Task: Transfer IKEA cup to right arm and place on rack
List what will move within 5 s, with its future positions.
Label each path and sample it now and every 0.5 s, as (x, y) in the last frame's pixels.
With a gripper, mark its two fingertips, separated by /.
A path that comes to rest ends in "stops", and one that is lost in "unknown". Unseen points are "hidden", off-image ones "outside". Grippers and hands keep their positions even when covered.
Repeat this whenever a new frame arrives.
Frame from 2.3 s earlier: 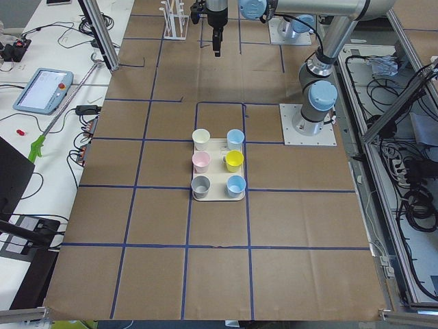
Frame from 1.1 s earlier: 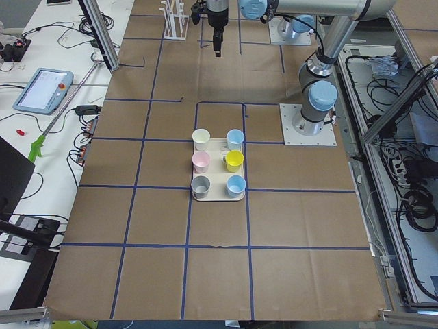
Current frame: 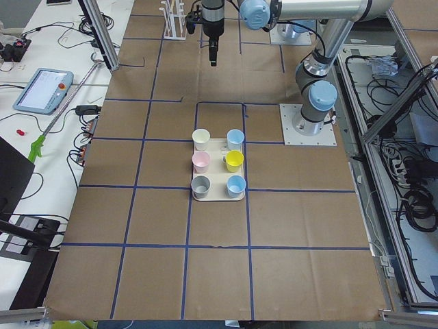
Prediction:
cream white cup: (201, 139) (201, 139) (201, 139) (201, 139) (201, 139) (201, 139) (201, 139) (202, 137) (203, 134) (204, 130) (201, 123)
robot's left gripper: (214, 66)/(216, 51) (212, 86)/(214, 70) (209, 106)/(212, 90) (205, 116)/(207, 100) (201, 128)/(203, 112) (202, 134)/(204, 119) (201, 136)/(203, 121) (202, 137)/(204, 122) (203, 136)/(204, 127) (204, 132)/(204, 132) (206, 116)/(207, 115)
robot's right gripper: (223, 0)/outside (221, 0)/outside (217, 3)/outside (214, 6)/outside (206, 3)/outside (198, 1)/outside (199, 3)/(205, 7) outside/(204, 5) outside/(205, 5) outside/(207, 6) outside/(208, 4)

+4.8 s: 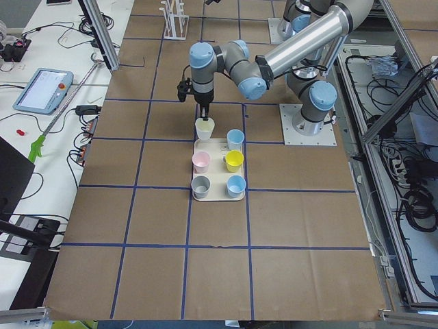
cream white cup: (205, 128) (195, 114) (185, 101) (177, 83) (173, 48) (184, 35) (198, 27) (201, 24) stops
robot's left gripper: (205, 124)/(205, 123) (206, 101)/(206, 101) (190, 89)/(190, 88) (172, 63)/(172, 62) (180, 38)/(181, 37) (199, 31)/(199, 31) (206, 28)/(207, 28) (211, 23)/(211, 23) stops
robot's right gripper: outside/(208, 5) outside/(209, 4) outside/(211, 6) outside/(208, 4) outside/(208, 6) outside/(208, 7) outside/(208, 12) (202, 3)/(211, 18) (203, 3)/(212, 18) (202, 4)/(212, 19) (199, 8)/(209, 23)

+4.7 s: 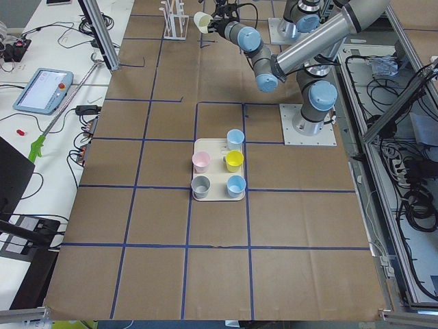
cream white cup: (203, 22) (203, 22) (203, 22) (203, 22) (203, 22) (203, 21) (203, 21) (203, 20) (203, 20) (198, 15) (191, 8)
robot's left gripper: (212, 22)/(213, 22) (212, 22)/(213, 22) (212, 22)/(213, 22) (212, 22)/(213, 22) (212, 22)/(213, 22) (212, 22)/(213, 22) (211, 21)/(213, 20) (208, 22)/(216, 20) (201, 27)/(218, 21) (188, 46)/(203, 36) (177, 62)/(189, 50)
robot's right gripper: (201, 5)/(211, 20) (197, 9)/(208, 23) (194, 12)/(205, 26) (194, 15)/(205, 29) (194, 16)/(205, 29) (195, 18)/(204, 29) (194, 17)/(202, 27) (194, 17)/(202, 27) (194, 17)/(202, 27) (193, 17)/(201, 27) (182, 3)/(188, 11)

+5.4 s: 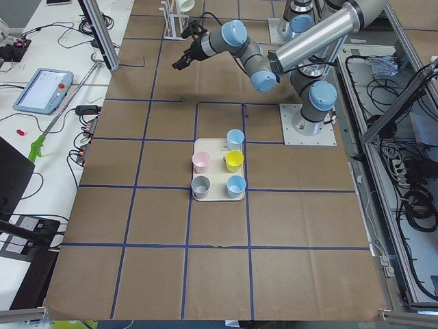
cream white cup: (185, 2) hidden hidden (158, 1) (159, 3) (161, 8) (162, 12) (162, 13) stops
robot's left gripper: (174, 67)/(184, 55) (185, 65)/(190, 52) (207, 57)/(210, 44) (215, 59)/(217, 45) (215, 70)/(218, 56) (226, 97)/(228, 81) (236, 114)/(237, 97) (234, 125)/(235, 108) (233, 134)/(234, 118) (234, 137)/(235, 121) (234, 139)/(235, 123)
robot's right gripper: outside outside outside outside outside (154, 2)/outside (155, 2)/outside (155, 2)/outside outside outside outside

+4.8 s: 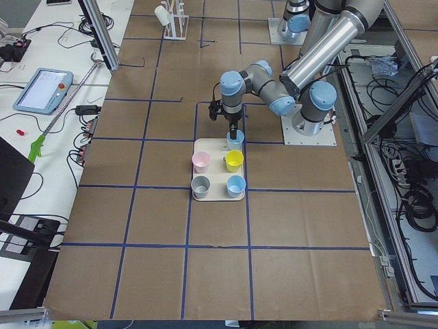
light blue cup: (235, 140) (235, 140) (234, 137) (231, 133) (228, 128) (214, 113) (186, 84) (163, 56) (170, 43) (178, 32) (193, 29)
robot's left gripper: (234, 138)/(235, 122) (235, 140)/(235, 125) (235, 137)/(235, 131) (233, 132)/(233, 132) (229, 117)/(229, 117) (219, 105)/(219, 104) (190, 86)/(190, 85) (169, 54)/(169, 53) (173, 33)/(173, 32) (186, 29)/(187, 29) (201, 29)/(202, 28)
robot's right gripper: outside outside outside outside outside outside outside outside/(191, 1) outside/(191, 3) outside/(193, 8) (185, 1)/(196, 16)

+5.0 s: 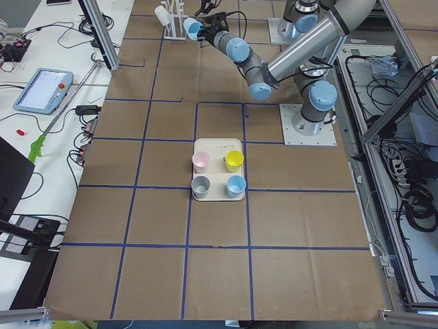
light blue cup: (193, 29) (199, 26) (203, 23) stops
robot's left gripper: (200, 29)/(201, 29) (211, 24)/(211, 24) stops
robot's right gripper: (185, 0)/(196, 15) (187, 5)/(198, 19) (189, 8)/(200, 22) (195, 8)/(206, 21) (196, 8)/(208, 21) (197, 12)/(210, 25) (196, 14)/(208, 27) (194, 18)/(207, 30) (194, 19)/(206, 31) stops

